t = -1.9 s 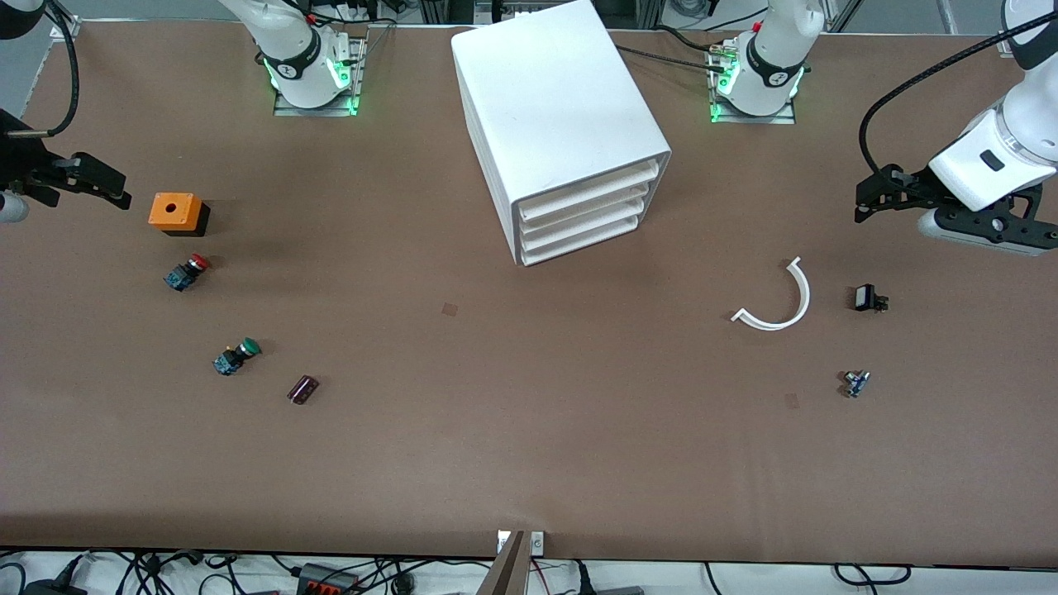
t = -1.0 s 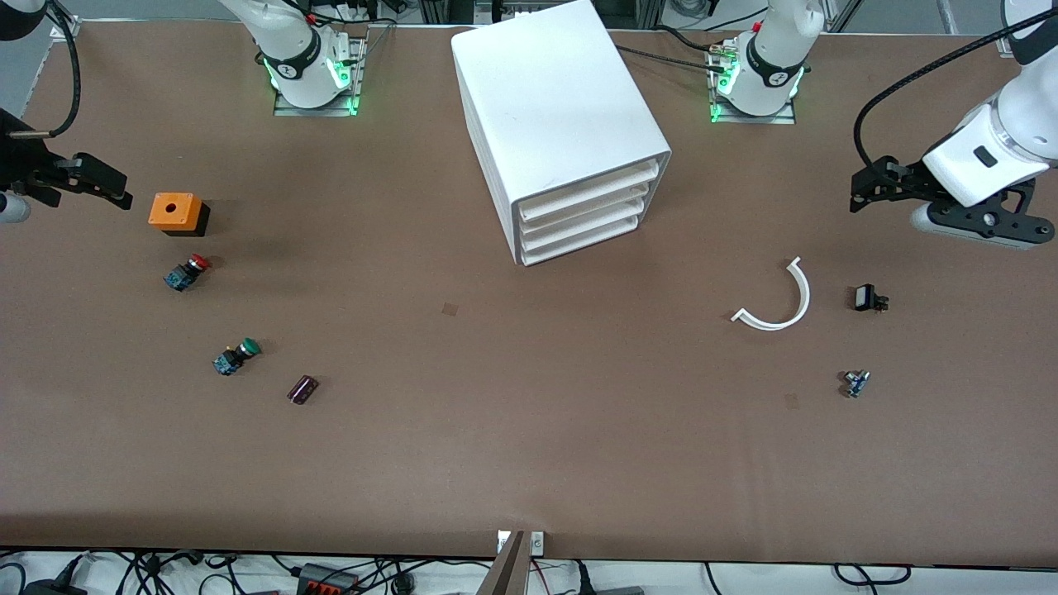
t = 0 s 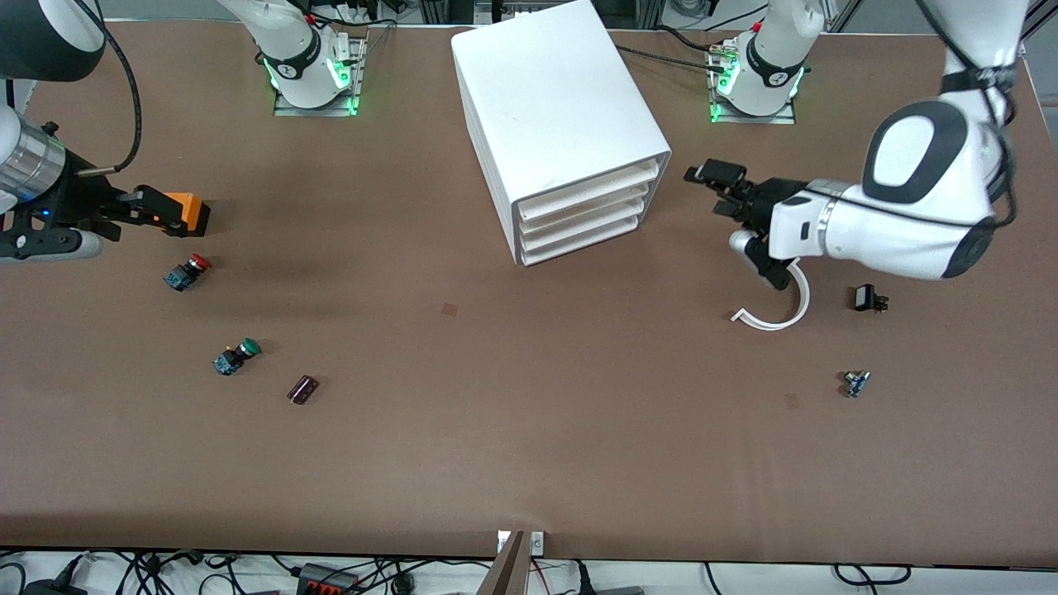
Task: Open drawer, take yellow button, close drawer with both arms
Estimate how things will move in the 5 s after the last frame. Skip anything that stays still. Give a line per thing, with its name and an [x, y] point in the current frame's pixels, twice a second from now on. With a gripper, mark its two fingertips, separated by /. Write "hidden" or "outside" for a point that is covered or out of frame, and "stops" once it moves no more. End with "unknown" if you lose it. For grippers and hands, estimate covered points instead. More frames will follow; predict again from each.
white plastic drawer: [579, 157] [579, 157] [579, 157] [580, 159] [585, 174] [604, 214] stops
yellow push button: hidden hidden hidden hidden [579, 182] [598, 213] stops
robot's left gripper: [687, 175]/[713, 206] [649, 191]/[658, 222] [616, 173]/[622, 199] [611, 180]/[613, 187] [620, 200]/[621, 204] [644, 238]/[645, 243] [657, 246]/[662, 268] [724, 241]/[746, 270] [769, 234]/[820, 253] [807, 247]/[868, 264] [806, 250]/[868, 263]
robot's right gripper: [120, 236]/[182, 232] [146, 243]/[207, 237] [144, 243]/[204, 238] [144, 244]/[205, 238] [212, 263]/[269, 252] [301, 280]/[356, 260] [395, 291]/[449, 265] [484, 269]/[538, 247] [554, 249]/[604, 232] [570, 248]/[619, 230] [575, 245]/[624, 227]

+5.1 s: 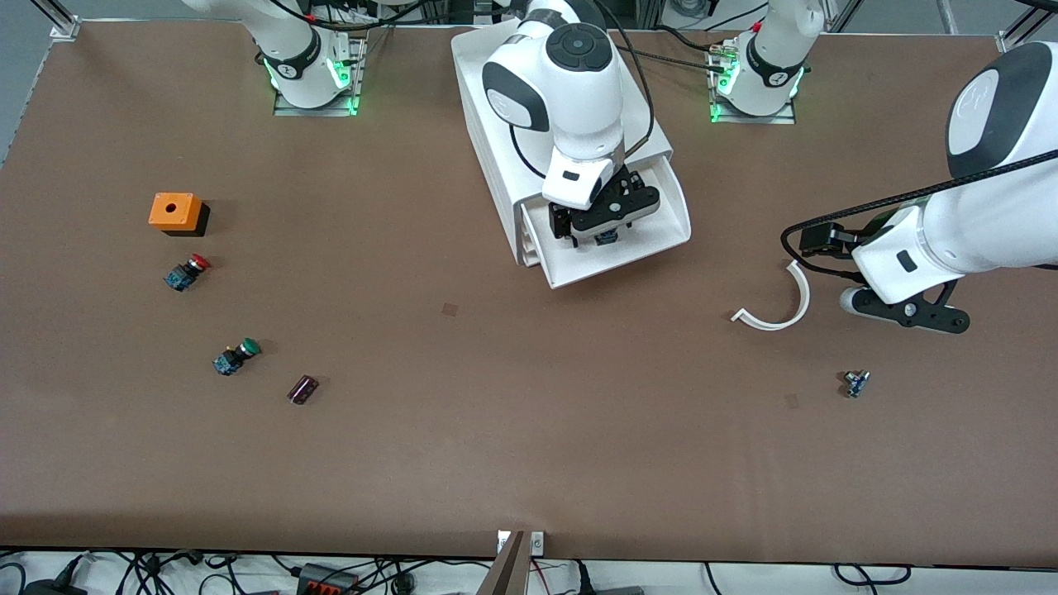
white plastic drawer: [605, 220] [605, 220] [605, 220] [605, 220] [605, 220] [605, 220] [605, 220] [594, 194] [584, 170] [580, 159] [579, 157]
yellow push button: [598, 220] [598, 220] [597, 221] [557, 235] [482, 262] [360, 295] [309, 311] [325, 315] [341, 318] [352, 319] [359, 319]
robot's left gripper: [806, 250]/[868, 263] [806, 250]/[868, 263] [806, 250]/[868, 263] [789, 264]/[849, 269] [728, 307]/[782, 304] [659, 305]/[709, 295] [618, 289]/[666, 277] [597, 257]/[645, 249] [578, 227]/[625, 218] [572, 217]/[618, 207] [569, 211]/[615, 201]
robot's right gripper: [576, 245]/[625, 226] [581, 244]/[623, 229] [596, 238]/[617, 231] [589, 244]/[612, 237] [457, 283]/[484, 278] [324, 328]/[349, 325] [295, 327]/[318, 323] [319, 331]/[339, 328] [340, 333]/[359, 329] [345, 331]/[364, 327] [345, 334]/[369, 329]

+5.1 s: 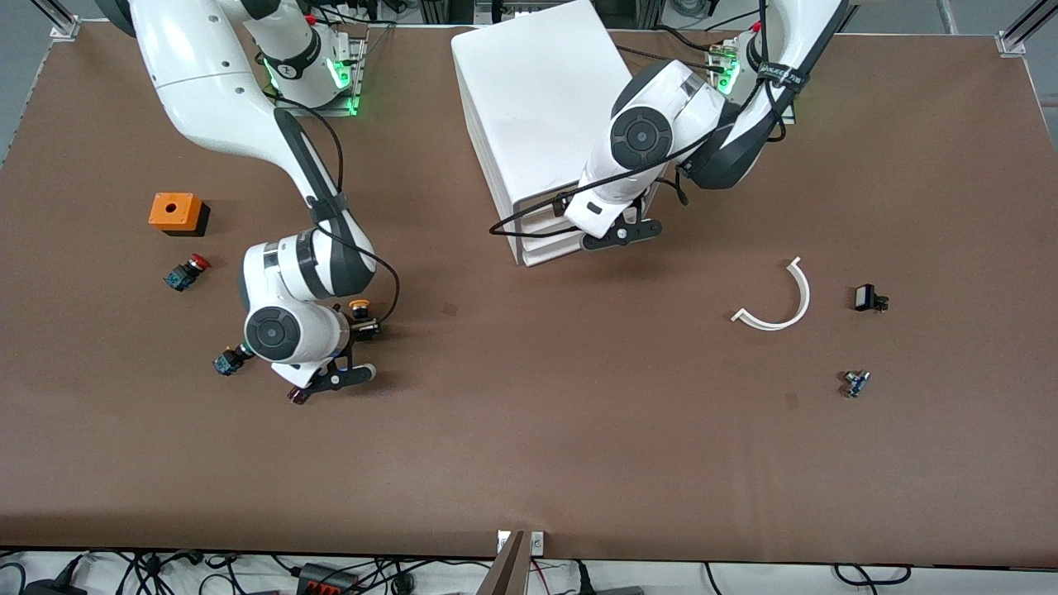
robot's left gripper: [569, 211]/[615, 201] [605, 244]/[653, 236] [712, 276]/[771, 279] [818, 256]/[880, 265] [864, 225]/[932, 233] [863, 215]/[928, 226] stops
robot's right gripper: [340, 336]/[369, 331] [286, 328]/[337, 319] [212, 311]/[272, 305] [120, 302]/[184, 304] [28, 276]/[97, 283] outside/[62, 252] [3, 232]/[75, 236] [5, 222]/[79, 226] [7, 224]/[81, 228] [21, 217]/[93, 221] [28, 205]/[99, 209]

